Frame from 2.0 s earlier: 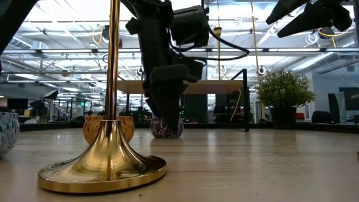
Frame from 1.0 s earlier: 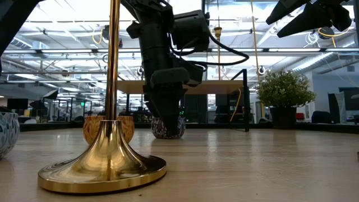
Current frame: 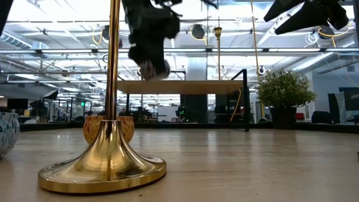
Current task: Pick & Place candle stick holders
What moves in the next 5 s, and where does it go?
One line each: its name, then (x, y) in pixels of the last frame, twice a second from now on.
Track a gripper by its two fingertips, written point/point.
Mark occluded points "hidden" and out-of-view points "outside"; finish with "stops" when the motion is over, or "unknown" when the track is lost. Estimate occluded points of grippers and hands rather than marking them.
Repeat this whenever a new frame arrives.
purple speckled glass candle holder: (155, 69) (136, 65) (128, 70) (136, 66) (136, 71) (137, 75) (138, 81) hidden hidden hidden hidden
robot's left gripper: (155, 81)/(163, 73) (136, 73)/(144, 67) (127, 79)/(134, 75) (135, 72)/(142, 69) (135, 78)/(140, 76) (135, 78)/(140, 77) (138, 86)/(143, 86) (136, 87)/(141, 88) (137, 87)/(142, 88) (135, 87)/(142, 88) (141, 72)/(149, 72)
robot's right gripper: (268, 19)/(277, 30) (257, 15)/(267, 27) (247, 7)/(257, 20) (238, 9)/(248, 22) (234, 9)/(243, 22) (235, 5)/(244, 20) (232, 5)/(241, 20) (230, 6)/(239, 21) stops

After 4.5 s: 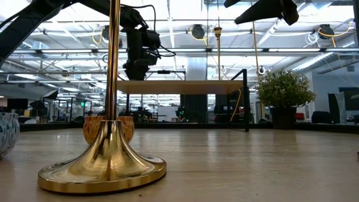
robot's left gripper: (135, 87)/(142, 88) (141, 74)/(148, 74) (142, 68)/(146, 69) (139, 79)/(139, 79) (141, 79)/(141, 79) (143, 86)/(143, 86) (147, 78)/(147, 78) (151, 30)/(151, 30) outside outside outside
robot's right gripper: (230, 6)/(239, 21) (229, 8)/(238, 22) (228, 8)/(238, 22) (226, 12)/(235, 26) (224, 12)/(233, 26) (224, 12)/(233, 25) (224, 12)/(233, 25) (223, 2)/(232, 17) outside/(232, 1) outside outside

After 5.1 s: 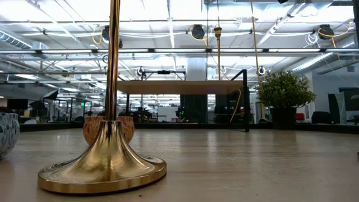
tall gold candlestick holder: (358, 156) (358, 156) (358, 156) (358, 156) (358, 156) (358, 156) (358, 156) (358, 156) (358, 156) (324, 80) (295, 77)
robot's left gripper: outside outside outside outside outside (129, 0)/outside outside outside outside outside outside
robot's right gripper: outside outside outside outside outside outside outside outside outside (323, 19)/(322, 19) outside

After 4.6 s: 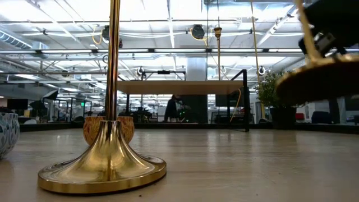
tall gold candlestick holder: (316, 61) (290, 82) (264, 102) (260, 107) (260, 107) (260, 107) (260, 107) (259, 106) (251, 88) (238, 58) (225, 26)
robot's right gripper: (307, 12)/(307, 12) outside (305, 13)/(305, 13) outside/(313, 26) (280, 3)/(254, 51) (266, 8)/(246, 49) (260, 10)/(244, 50) (249, 0)/(239, 26) (243, 33)/(242, 36) (224, 19)/(224, 21) outside

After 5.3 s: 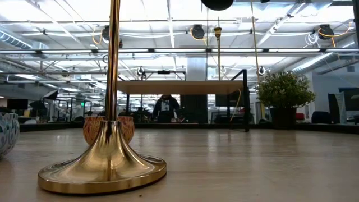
tall gold candlestick holder: (217, 3) (217, 17) (200, 17) (197, 23) (195, 21) (198, 23) (200, 24) (203, 26) (211, 45) (218, 51) (223, 53)
robot's left gripper: outside outside (182, 4)/(182, 4) (186, 9)/(187, 5) (194, 17)/(196, 5) (198, 12)/(200, 3) (199, 13)/(200, 5) (194, 27)/(195, 19) (190, 24)/(191, 14) (181, 7)/outside (181, 8)/outside
robot's right gripper: outside outside outside outside/(199, 0) outside (197, 2)/(197, 2) (194, 3)/(194, 3) (201, 8)/(202, 8) (211, 41)/(211, 41) (216, 40)/(217, 40) (222, 44)/(222, 44)

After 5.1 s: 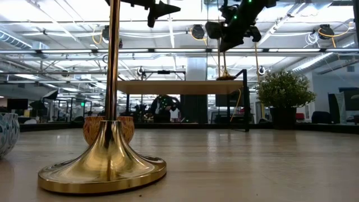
robot's right gripper: (223, 45)/(223, 46) (225, 52)/(225, 52) (222, 51)/(222, 51) (222, 51)/(223, 51) (223, 52)/(223, 52) (223, 53)/(225, 53) (222, 52)/(225, 52) (221, 50)/(227, 51) (220, 45)/(227, 47) (222, 45)/(229, 46) (227, 33)/(234, 36)

